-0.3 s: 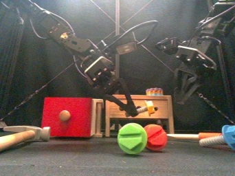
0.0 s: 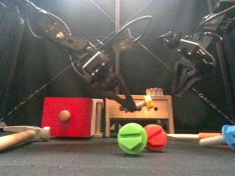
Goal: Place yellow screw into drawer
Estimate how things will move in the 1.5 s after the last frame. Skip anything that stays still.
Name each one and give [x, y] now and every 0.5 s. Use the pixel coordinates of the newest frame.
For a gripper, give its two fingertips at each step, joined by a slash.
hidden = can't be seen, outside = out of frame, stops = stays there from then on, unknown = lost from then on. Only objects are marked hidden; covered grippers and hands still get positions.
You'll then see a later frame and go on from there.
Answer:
yellow screw: [142, 104] [117, 74] [84, 83] hidden
left gripper: [132, 111]/[136, 108] [108, 81]/[111, 78] [76, 88]/[79, 85] [68, 101]/[72, 98]
right gripper: [173, 95]/[178, 96] [170, 92]/[174, 93] [166, 93]/[170, 94] [164, 94]/[168, 96]

